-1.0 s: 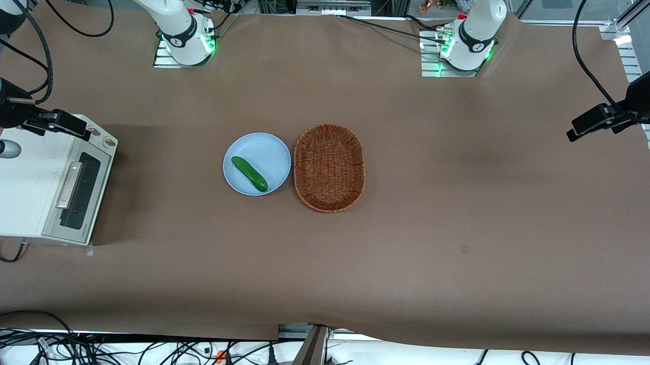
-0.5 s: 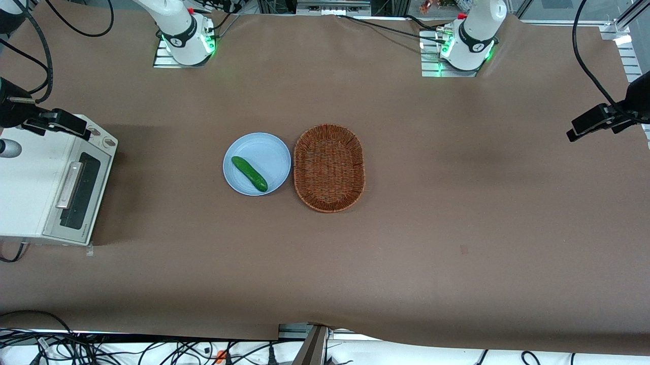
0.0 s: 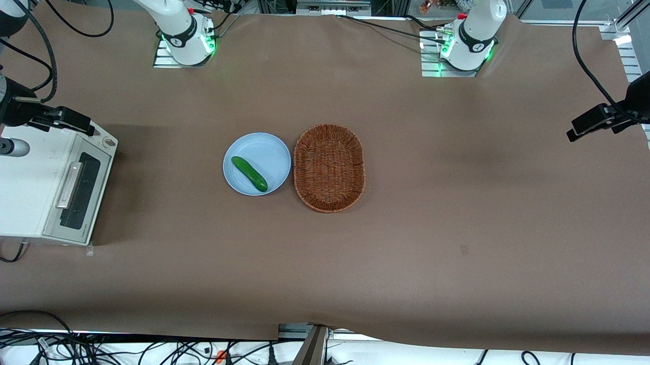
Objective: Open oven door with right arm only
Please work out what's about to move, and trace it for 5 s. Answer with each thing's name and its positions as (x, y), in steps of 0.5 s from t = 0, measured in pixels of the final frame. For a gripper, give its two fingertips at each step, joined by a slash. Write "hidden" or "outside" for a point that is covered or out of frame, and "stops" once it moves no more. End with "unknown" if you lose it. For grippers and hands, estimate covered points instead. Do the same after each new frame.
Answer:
oven door with glass window: (79, 193) (79, 193) (79, 193) (79, 193) (79, 193) (79, 193) (79, 193) (80, 193) (80, 193) (85, 193) (98, 193)
gripper: (51, 128)/(91, 132) (72, 132)/(110, 134) (94, 150)/(128, 152) (109, 164)/(131, 162) (92, 165)/(92, 165) (72, 175)/(73, 175) (65, 179)/(65, 179) (65, 181)/(66, 181) (68, 182)/(69, 182) (82, 185)/(82, 185) (105, 190)/(106, 190)

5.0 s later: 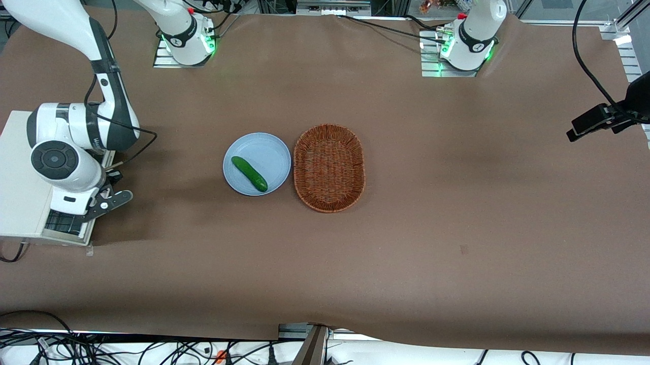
oven door with glass window: (96, 193) (115, 197) (119, 199) stops
gripper: (102, 189)/(102, 189) (136, 199)/(137, 199) (152, 205)/(152, 205) (157, 195)/(157, 195) (155, 194)/(156, 194) (133, 201)/(149, 197) (91, 188)/(123, 181) (60, 175)/(95, 168) (44, 151)/(81, 148) (40, 135)/(76, 133) (26, 128)/(66, 126)

